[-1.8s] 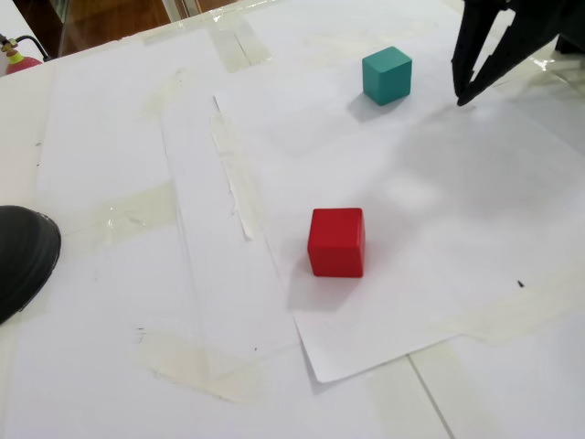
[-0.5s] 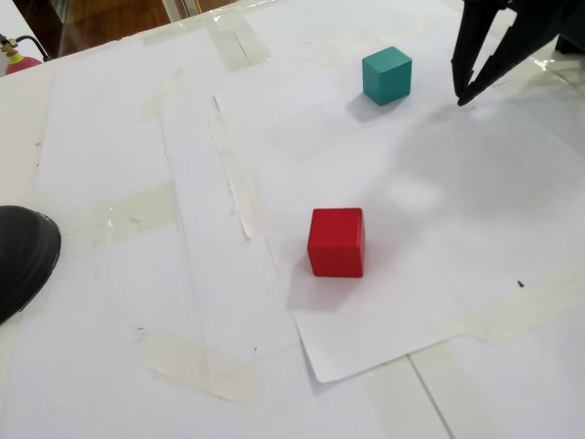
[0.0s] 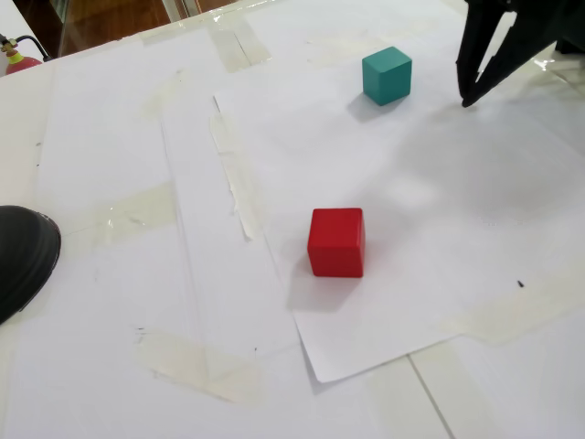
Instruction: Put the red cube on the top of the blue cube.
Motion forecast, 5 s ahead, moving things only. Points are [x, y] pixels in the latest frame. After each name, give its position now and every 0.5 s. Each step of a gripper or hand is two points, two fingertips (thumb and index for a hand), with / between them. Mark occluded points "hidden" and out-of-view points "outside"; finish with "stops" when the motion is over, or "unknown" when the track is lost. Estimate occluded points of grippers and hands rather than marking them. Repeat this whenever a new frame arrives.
gripper: [463, 103]/[463, 103] [473, 8]/[473, 8] [481, 22]/[481, 22] [457, 110]/[457, 110] [425, 127]/[425, 127] [376, 150]/[376, 150] [367, 201]/[365, 193] [357, 239]/[353, 201] [352, 272]/[347, 225] [349, 292]/[345, 245] [344, 287]/[342, 259]

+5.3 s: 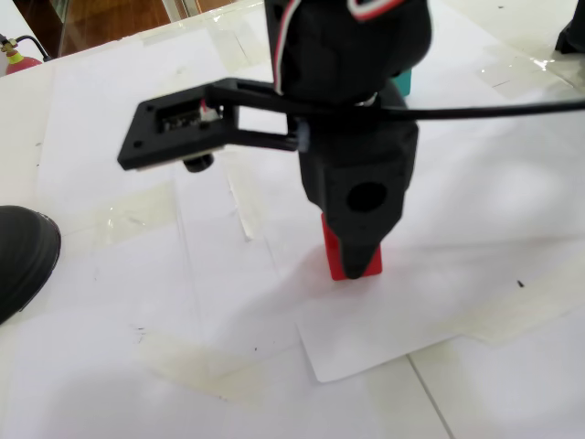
red cube: [352, 243] [349, 226] [347, 209] [347, 153] [349, 40] [362, 18] [376, 20] [391, 21] [391, 27] [392, 34] [391, 37]
gripper: [354, 279]/[351, 252] [362, 274]/[356, 248] [347, 261]/[339, 238] [365, 194]/[352, 174] [356, 76]/[343, 61] [372, 16]/[360, 6] [398, 21]/[384, 11] [398, 50]/[384, 39] [393, 56]/[380, 46] [394, 64]/[382, 53] [393, 68]/[380, 57]

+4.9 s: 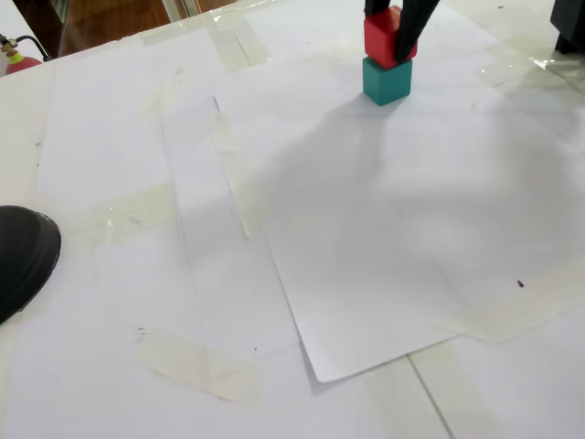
red cube: [390, 37] [392, 37] [394, 39] [395, 40] [395, 40] [395, 40] [395, 40] [395, 40] [396, 33] [400, 24] [396, 93]
teal-blue cube: [387, 76] [387, 76] [387, 76] [387, 76] [387, 76] [387, 76] [387, 76] [387, 76] [387, 76] [378, 95] [350, 156]
human hand: outside outside outside outside outside outside outside outside outside [425, 25]/[379, 27] [424, 78]/[371, 79]
gripper: [393, 68]/[380, 57] [394, 68]/[382, 57] [397, 75]/[379, 58] [393, 72]/[361, 43] [424, 65]/[380, 29] [449, 28]/outside [462, 33]/[417, 9] [449, 33]/[446, 31] [452, 35]/[452, 35] [464, 41]/[464, 41] [469, 44]/[469, 44]

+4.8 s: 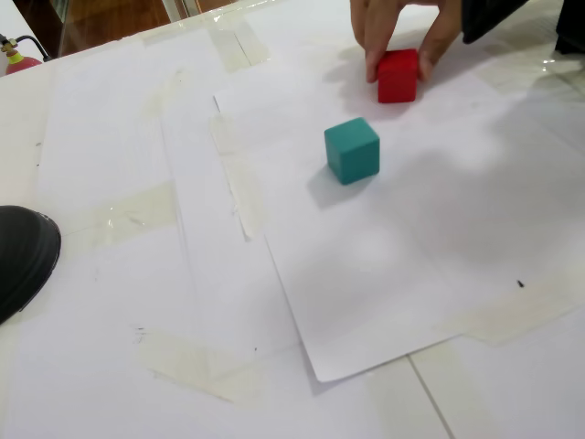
red cube: [398, 76] [394, 119] stops
teal-blue cube: [352, 151] [348, 163] stops
gripper: [464, 41]/[464, 41] [471, 55]/[471, 55] [471, 53]/[458, 46] outside outside [479, 3]/outside [439, 70]/[425, 45] [414, 112]/[408, 84] [394, 132]/[392, 103] [385, 140]/[384, 111] [391, 152]/[390, 123]

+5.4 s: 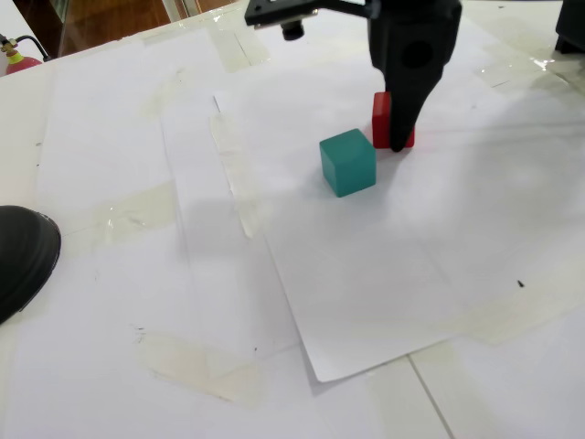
red cube: [394, 119] [393, 114] [408, 111] [422, 103] [397, 69] [364, 57] [354, 81] [352, 113] [349, 126] [347, 128] [345, 129]
gripper: [393, 155]/[393, 130] [392, 156]/[392, 135] [393, 154]/[393, 138] [417, 134]/[412, 118] [391, 101]/[384, 86] [360, 90]/[350, 75] [355, 118]/[342, 102] [358, 153]/[344, 135] [355, 163]/[342, 146] [348, 168]/[336, 150] [347, 168]/[332, 147]

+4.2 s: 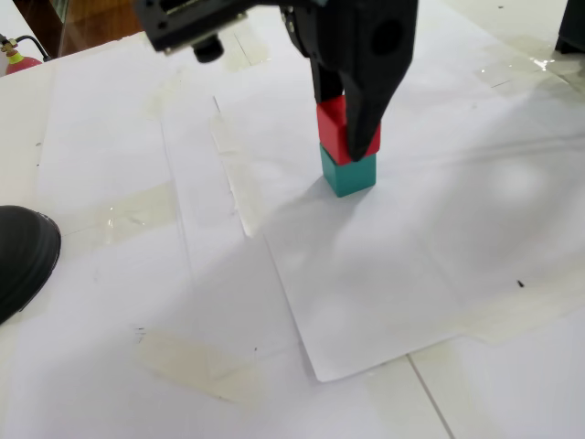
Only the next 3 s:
gripper: [354, 164]/[341, 147] [347, 167]/[335, 150] [347, 168]/[327, 138] [365, 180]/[327, 130] [394, 69]/[353, 35] outside outside

